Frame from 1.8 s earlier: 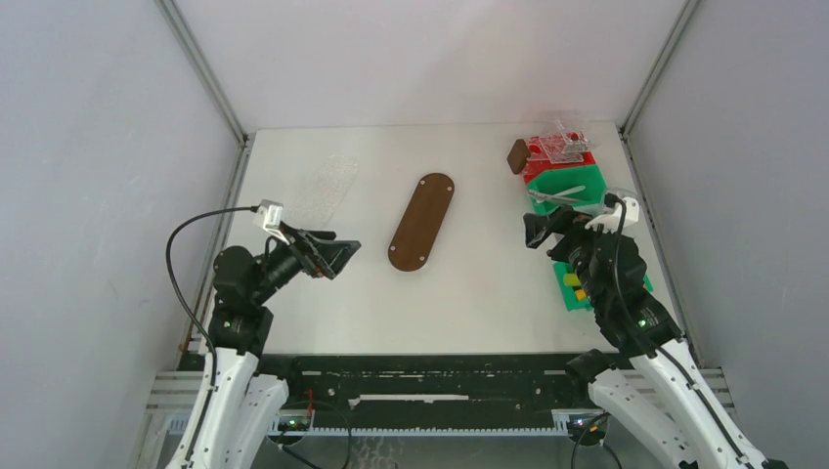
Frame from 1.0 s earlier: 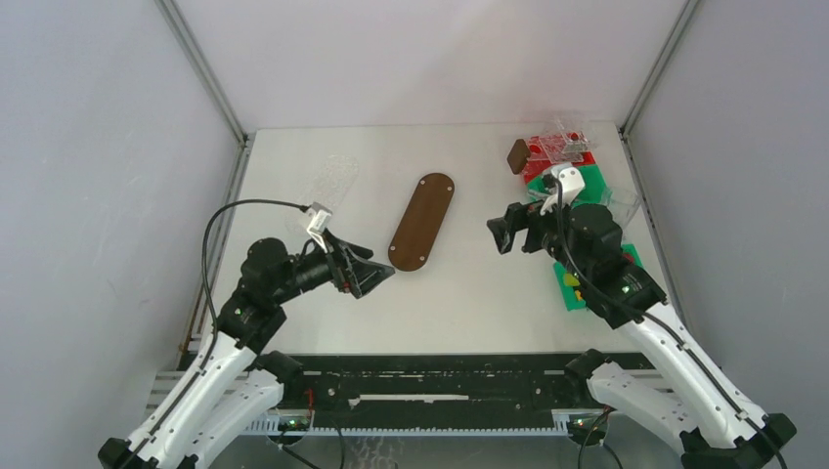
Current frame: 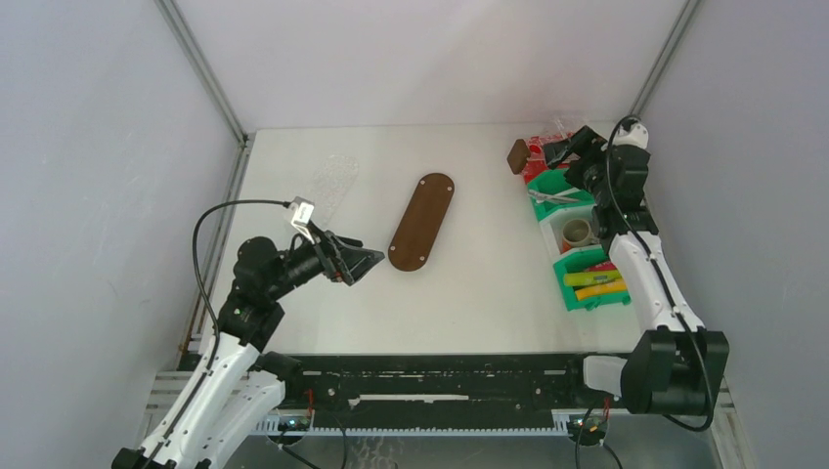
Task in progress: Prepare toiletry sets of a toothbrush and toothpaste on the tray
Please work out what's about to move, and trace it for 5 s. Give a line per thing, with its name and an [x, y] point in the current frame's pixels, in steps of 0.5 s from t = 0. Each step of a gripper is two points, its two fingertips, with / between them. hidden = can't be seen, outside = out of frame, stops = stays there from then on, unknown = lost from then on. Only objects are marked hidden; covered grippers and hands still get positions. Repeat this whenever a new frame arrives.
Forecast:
clear acrylic holder: [562, 136] [562, 136] [562, 136] [562, 136] [562, 136] [562, 136] [562, 136] [559, 134] [549, 147] [491, 209] [454, 257]
robot's left gripper: [362, 242]/[382, 252] [361, 240]/[380, 249] [361, 239]/[380, 248] [361, 239]/[379, 249] [362, 239]/[380, 250] [363, 240]/[381, 251] [363, 240]/[381, 251] [363, 240]/[381, 251] [365, 240]/[380, 251] [374, 244]/[388, 258] [387, 256]/[410, 269]
robot's right gripper: [547, 146]/[571, 162] [549, 128]/[568, 147] [551, 91]/[582, 97] [557, 132]/[580, 129] [561, 130]/[575, 128] [561, 138]/[572, 135] [568, 133]/[571, 132] [571, 120]/[571, 120] [563, 123]/[563, 123] [502, 183]/[502, 183] [464, 241]/[464, 241]

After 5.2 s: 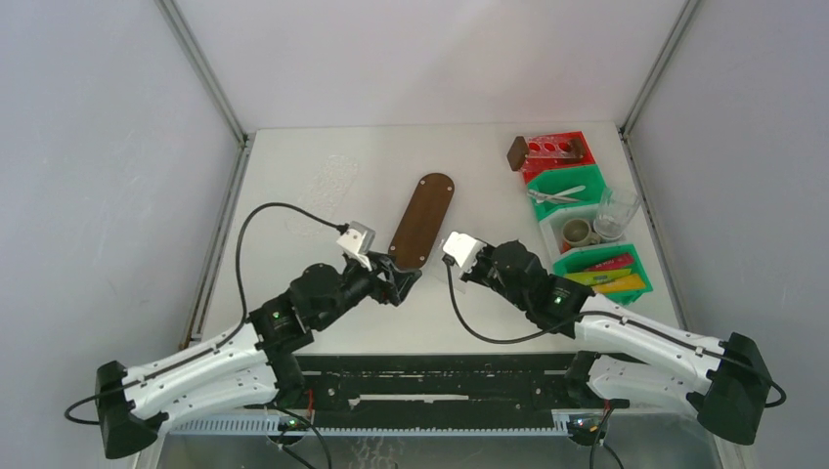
clear acrylic holder: [448, 268] [440, 270] [435, 269] [433, 265] [426, 265] [428, 277] [432, 289] [434, 292] [435, 292] [442, 279] [449, 265]
robot's left gripper: [396, 256]/[419, 269] [412, 252]/[432, 262] [430, 252]/[434, 254] [423, 249]/[423, 249] [402, 250]/[402, 250] [408, 263]/[408, 263] [412, 273]/[412, 273] [413, 275]/[413, 275] [414, 276]/[414, 276] [417, 280]/[417, 280] [406, 270]/[418, 288]
robot's right gripper: [467, 250]/[467, 250] [461, 251]/[461, 251] [458, 254]/[458, 254] [441, 266]/[452, 249] [449, 275]/[468, 240] [456, 255]/[472, 241] [448, 264]/[456, 254] [446, 271]/[453, 263] [442, 271]/[446, 267] [447, 270]/[447, 270] [457, 260]/[457, 260]

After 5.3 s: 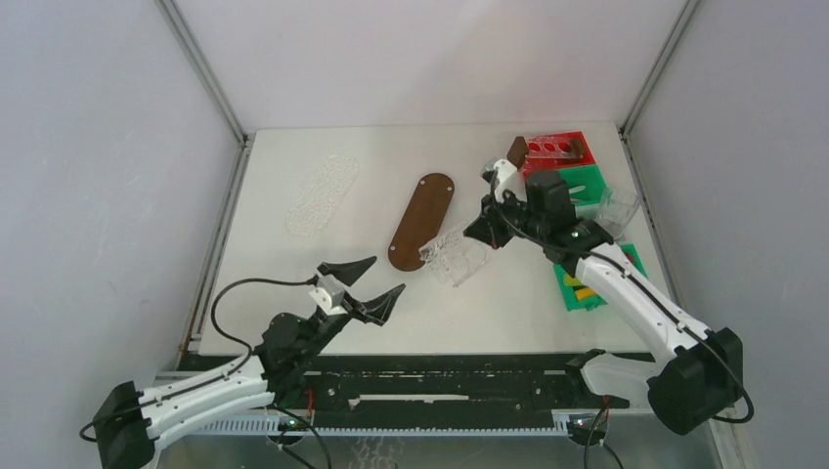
clear acrylic holder: [453, 257] [464, 233] [467, 230] [468, 228] stops
robot's right gripper: [468, 229]/[468, 229] [469, 208]/[469, 208] [473, 211]/[473, 211] [468, 203]/[468, 203] [465, 205]/[465, 205] [463, 203]/[463, 203] [462, 204]/[463, 202] [458, 206]/[466, 195] [461, 209]/[476, 192] [479, 239]/[511, 237] [501, 235]/[503, 235]

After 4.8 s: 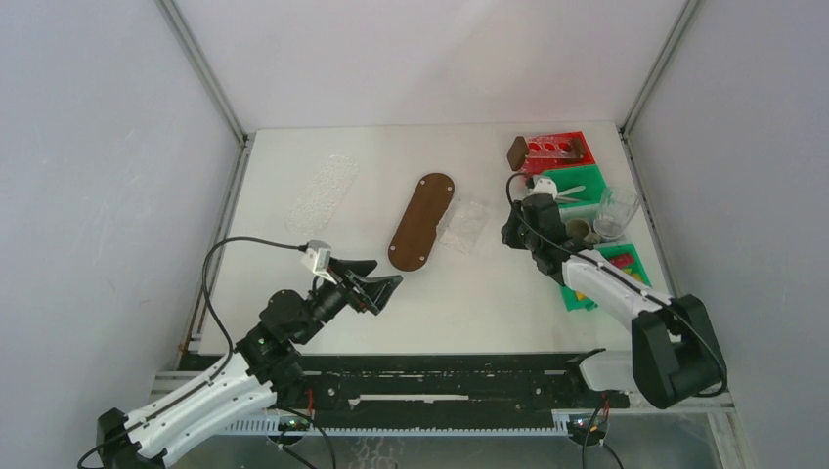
robot's left gripper: [377, 261]/[400, 274] [378, 263]/[402, 275] [378, 262]/[402, 274] [380, 256]/[405, 268] [399, 202]/[427, 215] [417, 126]/[439, 140] [407, 130]/[427, 140] [410, 148]/[431, 161] [413, 153]/[434, 167] stops
robot's right gripper: [503, 230]/[509, 230] [494, 226]/[495, 226] [485, 224]/[486, 224] [490, 219]/[501, 219] [496, 217]/[525, 209] [500, 182]/[527, 182] [524, 144]/[544, 165] [541, 136]/[548, 155] stops

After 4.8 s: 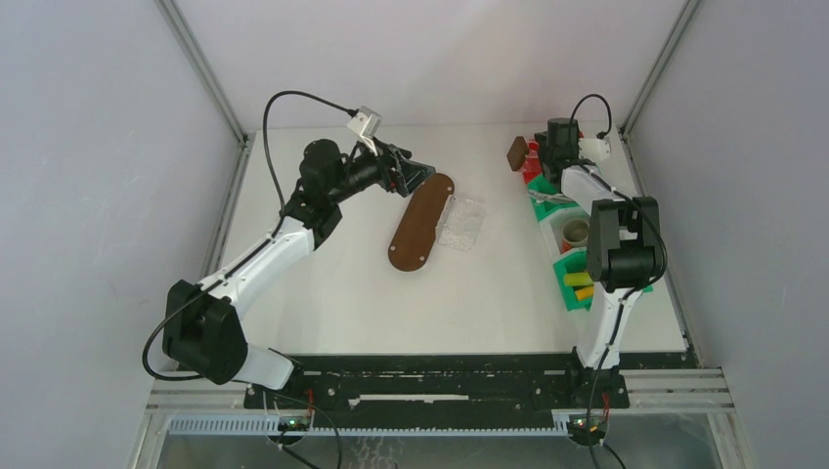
clear rack with brown wooden ends: [547, 152] [547, 152] [547, 152] [547, 148] [549, 146] [549, 145] [544, 135] [526, 125] [455, 139] [421, 159] [413, 164]
robot's left gripper: [413, 154]/[435, 168] [414, 155]/[435, 169] [414, 155]/[435, 170] [415, 156]/[436, 171] [415, 155]/[436, 170] [416, 152]/[437, 167] [417, 152]/[438, 167] [410, 141]/[431, 161] [381, 170]/[402, 188] [369, 174]/[387, 184] [384, 176]/[394, 183]
robot's right gripper: [544, 137]/[549, 159] [542, 143]/[546, 164] [542, 144]/[544, 162] [543, 144]/[544, 150] [545, 143]/[545, 146] [544, 143]/[544, 144] [547, 131]/[547, 131] [528, 132]/[528, 132] [454, 151]/[454, 151] [427, 174]/[427, 174] [422, 177]/[422, 177]

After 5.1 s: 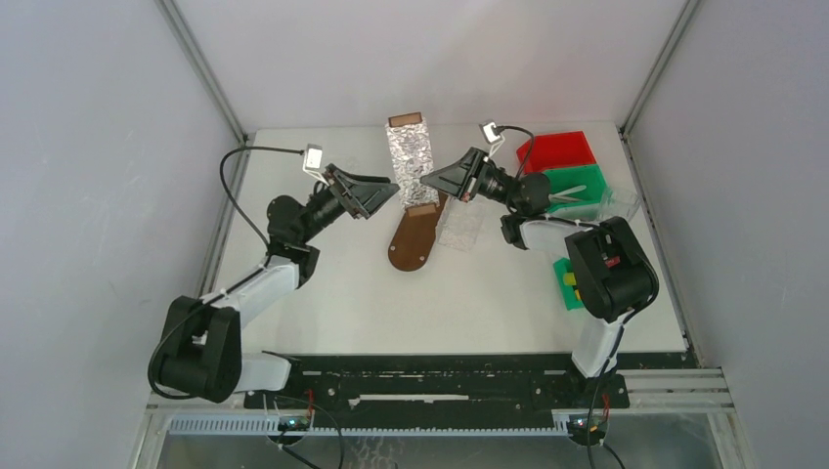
clear rack with brown wooden ends: [412, 165] [411, 167] [409, 167] [392, 172] [373, 193] [366, 198] [365, 202] [357, 202] stops
robot's left gripper: [389, 178]/[397, 184] [397, 183]/[401, 187] [404, 189]/[404, 189] [386, 194]/[386, 194] [362, 202]/[362, 202] [358, 205]/[358, 205] [357, 206]/[357, 206] [343, 206]/[347, 202] [312, 191]/[328, 185] [342, 185]/[358, 187] [379, 210]/[381, 210]
robot's right gripper: [421, 177]/[421, 177] [419, 179]/[419, 179] [417, 179]/[417, 179] [423, 183]/[421, 178] [433, 181]/[434, 175] [432, 184]/[434, 178] [432, 184]/[434, 178] [432, 185]/[434, 179] [431, 189]/[433, 183] [428, 197]/[432, 189] [429, 197]/[435, 190]

